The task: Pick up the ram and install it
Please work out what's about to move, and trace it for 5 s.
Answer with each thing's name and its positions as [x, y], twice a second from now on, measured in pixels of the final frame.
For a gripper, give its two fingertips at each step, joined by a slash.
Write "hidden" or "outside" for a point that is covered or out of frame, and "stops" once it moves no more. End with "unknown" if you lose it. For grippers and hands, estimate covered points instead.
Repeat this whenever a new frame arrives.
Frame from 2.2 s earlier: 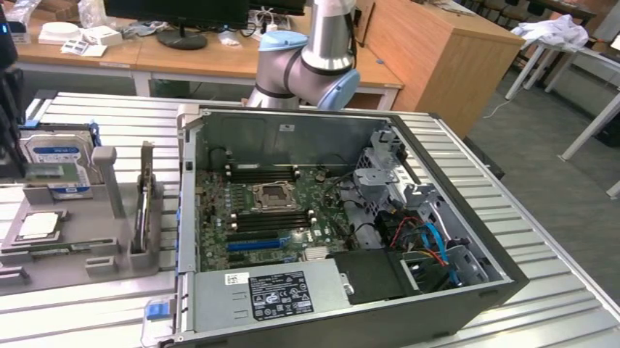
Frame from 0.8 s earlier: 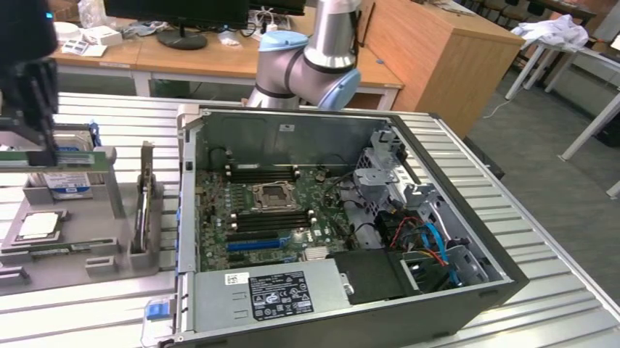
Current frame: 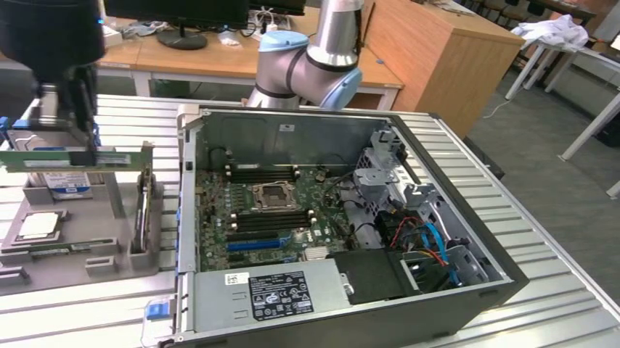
green RAM stick: [72, 161] [96, 161] [119, 161] [143, 161] [165, 161] [186, 160] [205, 160] [223, 160] [240, 160] [256, 160] [273, 161]
black robot gripper: [81, 165]/[83, 161] [106, 165]/[108, 161] [130, 165]/[132, 161] [155, 164]/[156, 160] [176, 164]/[177, 160] [198, 164]/[199, 160] [217, 164]/[217, 160] [234, 163]/[234, 159] [250, 163]/[250, 159] [268, 163]/[268, 159] [285, 163]/[284, 159]

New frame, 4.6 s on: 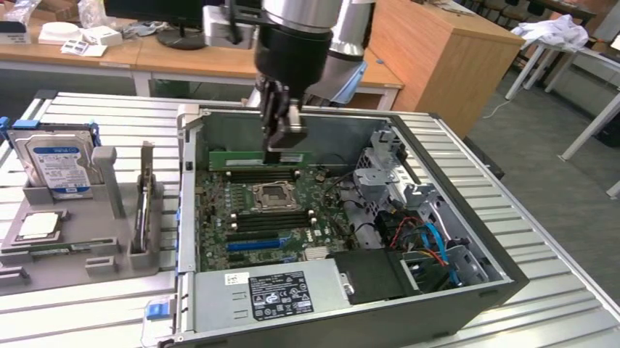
green RAM stick: [260, 160] [277, 161] [292, 161] [304, 161] [304, 161] [304, 161] [304, 161] [304, 160] [302, 157] [302, 154] [301, 152]
black robot gripper: [271, 163]/[271, 159] [288, 163]/[287, 159] [304, 163]/[303, 159] [316, 163]/[315, 159] [316, 163]/[315, 159] [316, 163]/[315, 159] [316, 163]/[315, 159] [315, 162]/[314, 159] [314, 160]/[313, 156] [313, 156]/[312, 152] [311, 154]/[310, 150]

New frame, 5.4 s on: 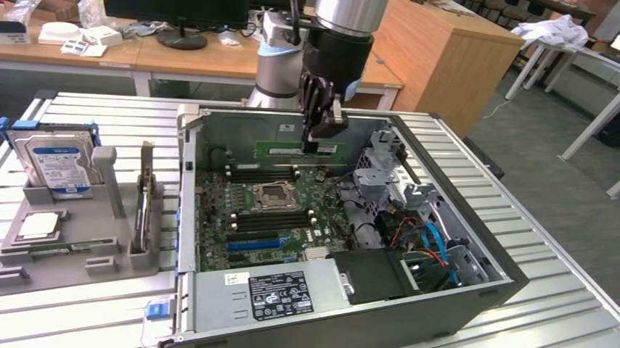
green RAM stick: [300, 151] [299, 156] [297, 160] [295, 165] [294, 169] [292, 173] [290, 178] [287, 185] [284, 191] [281, 197] [279, 202]
black robot gripper: [310, 153]/[309, 149] [308, 158]/[307, 154] [307, 162]/[306, 158] [305, 167]/[304, 163] [304, 171]/[303, 167] [303, 175]/[302, 171] [301, 180]/[300, 177] [297, 187]/[296, 183] [294, 193]/[293, 189] [290, 200]/[289, 196] [288, 204]/[287, 201]

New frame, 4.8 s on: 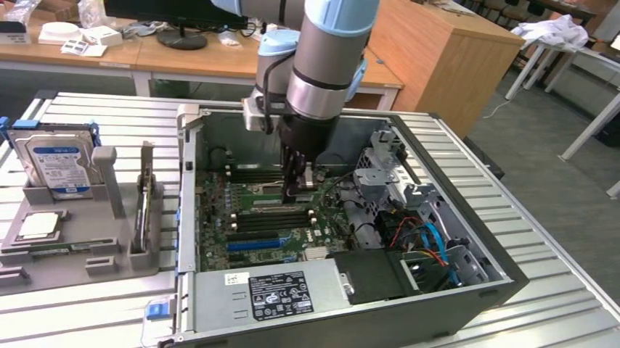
green RAM stick: [279, 200] [278, 205] [277, 209] [276, 214] stops
black robot gripper: [289, 203]/[288, 199] [288, 206]/[287, 203] [287, 210]/[286, 206] [286, 215]/[285, 211] stops

